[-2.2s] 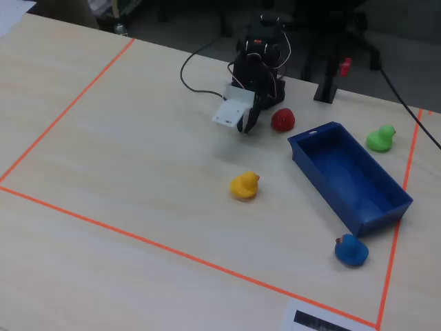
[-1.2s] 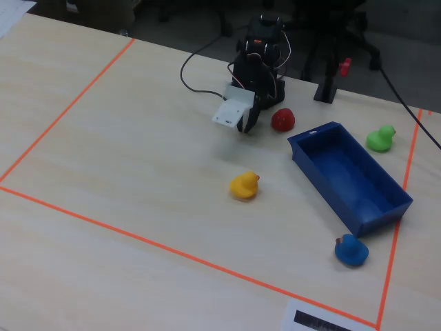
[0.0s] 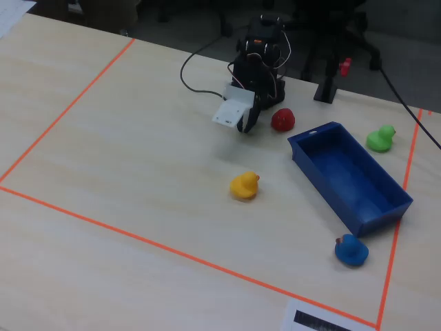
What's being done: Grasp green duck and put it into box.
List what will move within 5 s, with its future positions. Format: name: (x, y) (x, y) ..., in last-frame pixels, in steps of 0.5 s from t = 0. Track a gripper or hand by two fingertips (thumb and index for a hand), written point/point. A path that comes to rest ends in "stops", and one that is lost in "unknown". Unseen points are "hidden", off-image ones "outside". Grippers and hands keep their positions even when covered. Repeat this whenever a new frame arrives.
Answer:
bystander's hand: outside outside outside outside outside outside (178, 10)/(171, 19) outside (400, 25)/(404, 32) (391, 22)/(391, 31) (396, 20)/(384, 32)
gripper: (242, 133)/(242, 133) (242, 133)/(242, 133) (239, 133)/(242, 134) (241, 124)/(255, 129) (280, 103)/(306, 106) (320, 105)/(351, 99) (329, 120)/(356, 110) (359, 120)/(379, 106) (388, 119)/(408, 104) (390, 125)/(413, 110) (373, 137)/(396, 124)

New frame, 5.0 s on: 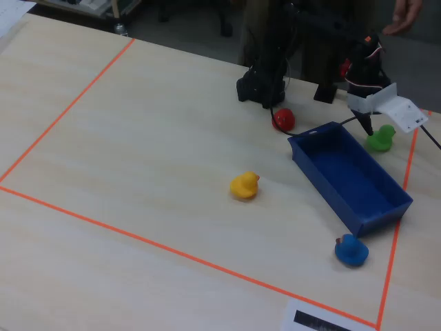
green rubber duck: (381, 139) (381, 139) (381, 139) (381, 139) (381, 139) (381, 139) (381, 140) (381, 138) (382, 148) (371, 174) (360, 189)
bystander's hand: (396, 20)/(384, 32) (390, 24)/(382, 34) (385, 27)/(380, 36) (385, 30)/(381, 38) (387, 30)/(382, 39) (389, 31)/(384, 40) (391, 32)/(386, 40) (391, 31)/(386, 40) (391, 32)/(386, 41) (393, 32)/(388, 41) (395, 33)/(390, 42)
gripper: (373, 137)/(396, 124) (369, 136)/(392, 123) (375, 131)/(398, 118) (378, 133)/(402, 119) (380, 134)/(404, 120) (378, 137)/(402, 124) (385, 140)/(392, 136) (383, 139)/(386, 137) (400, 131)/(404, 129) (374, 177)/(378, 176) (365, 187)/(372, 185)

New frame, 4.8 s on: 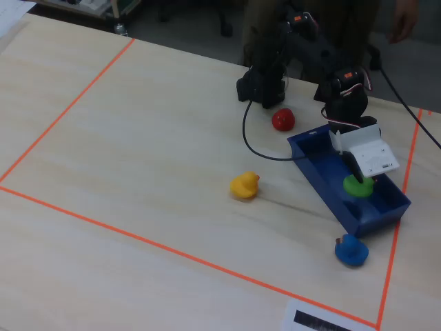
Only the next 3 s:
green rubber duck: (360, 184) (361, 197) (362, 203) stops
bystander's hand: (395, 32)/(390, 41) (395, 34)/(390, 43) (398, 34)/(393, 44) (408, 30)/(405, 40) (403, 23)/(404, 31) (365, 20)/(367, 28) (360, 19)/(362, 26)
gripper: (365, 184)/(369, 183) (360, 189)/(389, 182) (339, 143)/(339, 143) (283, 106)/(283, 106) (246, 123)/(246, 123) (240, 139)/(240, 139) (240, 133)/(243, 134)

